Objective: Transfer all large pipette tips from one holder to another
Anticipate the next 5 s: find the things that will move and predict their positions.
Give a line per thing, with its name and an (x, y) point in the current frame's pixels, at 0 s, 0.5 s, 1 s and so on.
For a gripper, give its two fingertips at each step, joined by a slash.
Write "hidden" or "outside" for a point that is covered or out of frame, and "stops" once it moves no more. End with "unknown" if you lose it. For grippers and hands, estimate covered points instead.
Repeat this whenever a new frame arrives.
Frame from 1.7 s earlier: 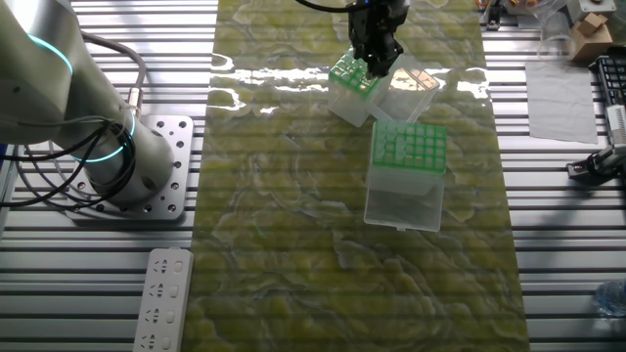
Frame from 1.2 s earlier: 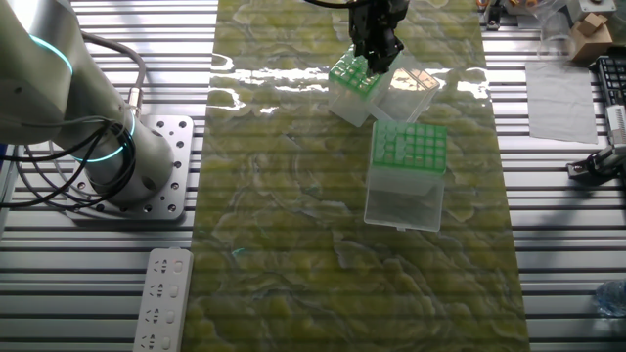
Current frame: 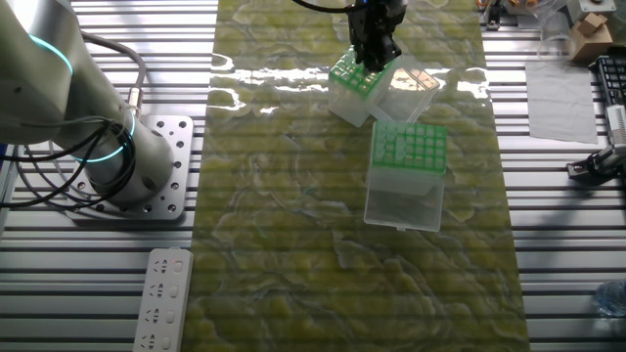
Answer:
large clear pipette tip: (366, 82) (368, 73) (370, 64) (375, 52) (385, 36) (394, 28) (402, 30) (413, 38) (422, 47) stops
gripper: (362, 65)/(367, 73) (364, 66)/(366, 70) (368, 49)/(371, 52) (382, 32)/(385, 36) (396, 15)/(399, 19) (400, 14)/(404, 17) (407, 21)/(412, 24) (412, 30)/(418, 31) (423, 43)/(429, 44) stops

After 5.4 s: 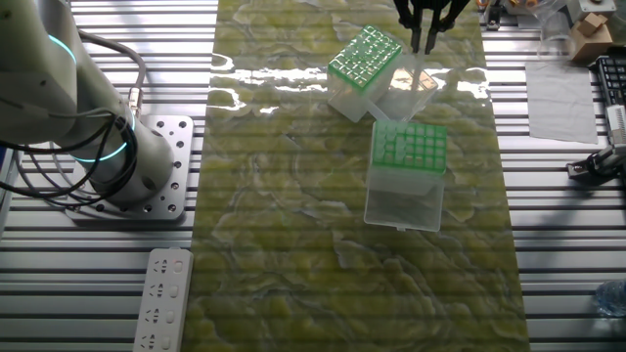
large clear pipette tip: (422, 51) (424, 51) (422, 54) (421, 61) (417, 83) (413, 110) (409, 136) (408, 141) stops
gripper: (420, 52)/(425, 53) (422, 53)/(428, 53) (422, 54)/(427, 55) (420, 61)/(425, 61) (415, 68)/(421, 68) (415, 73)/(421, 73) (406, 73)/(430, 72) (401, 69)/(424, 73) (383, 53)/(399, 65) (364, 38)/(373, 55) (357, 40)/(360, 49)

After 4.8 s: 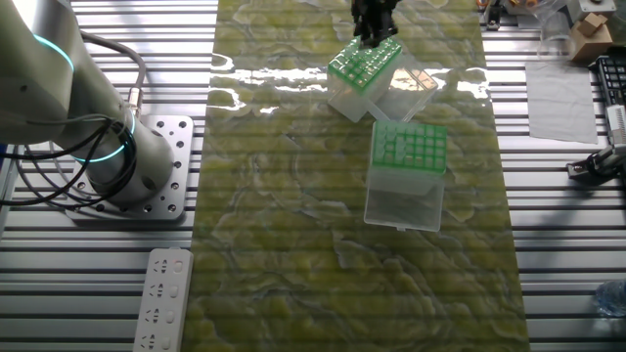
large clear pipette tip: (361, 65) (361, 65) (361, 65) (361, 65) (361, 65) (361, 65) (361, 65) (361, 65) (361, 65) (362, 60) (366, 46)
gripper: (358, 38)/(362, 49) (358, 42)/(361, 51) (360, 44)/(364, 53) (359, 46)/(363, 55) (360, 46)/(364, 55) (360, 46)/(364, 55) (360, 47)/(364, 56) (360, 47)/(364, 56) (360, 48)/(363, 55) (361, 43)/(363, 47) (367, 24)/(369, 28)

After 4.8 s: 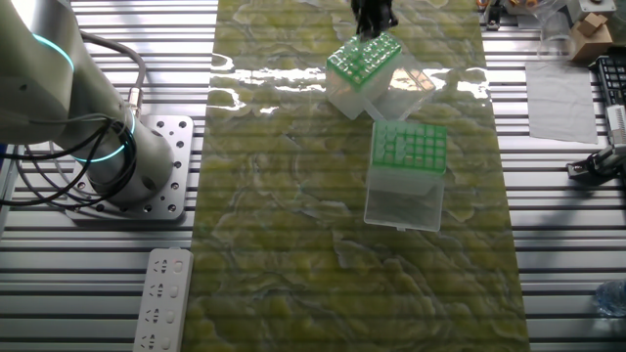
large clear pipette tip: (363, 53) (370, 37) (376, 22) (379, 14) (384, 12) (390, 22) (395, 31) (396, 31) (399, 35) (405, 48) (413, 60)
gripper: (363, 34)/(365, 37) (373, 14)/(375, 17) outside outside outside (399, 13)/(403, 15) (401, 14)/(405, 16) (402, 13)/(405, 15) (403, 18)/(407, 20) (408, 39)/(412, 41) (424, 51)/(429, 53)

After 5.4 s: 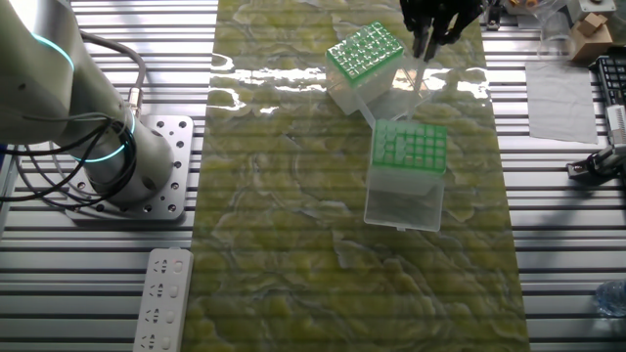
large clear pipette tip: (421, 67) (423, 74) (417, 81) (411, 87) (409, 92) (403, 116) (399, 141) stops
gripper: (422, 58)/(427, 61) (424, 64)/(429, 66) (415, 73)/(420, 76) (413, 75)/(418, 78) (410, 81)/(414, 83) (406, 88)/(411, 90) (396, 80)/(418, 90) (384, 51)/(409, 69) (374, 20)/(385, 38) (354, 8)/(361, 27) (348, 26)/(356, 43)

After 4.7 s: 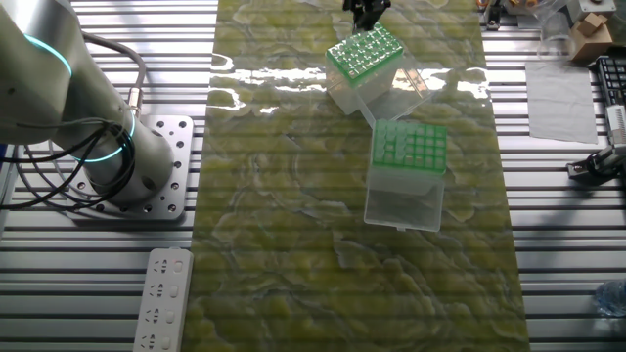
large clear pipette tip: (346, 59) (346, 59) (346, 59) (346, 59) (346, 59) (347, 58) (348, 44) (351, 30) (354, 18) (370, 25) (394, 44)
gripper: (349, 16)/(356, 34) (346, 28)/(354, 45) (344, 33)/(353, 49) (343, 35)/(352, 50) (345, 40)/(350, 49) (346, 41)/(350, 47) (349, 30)/(350, 34) outside/(352, 4) outside outside (397, 20)/(401, 23)

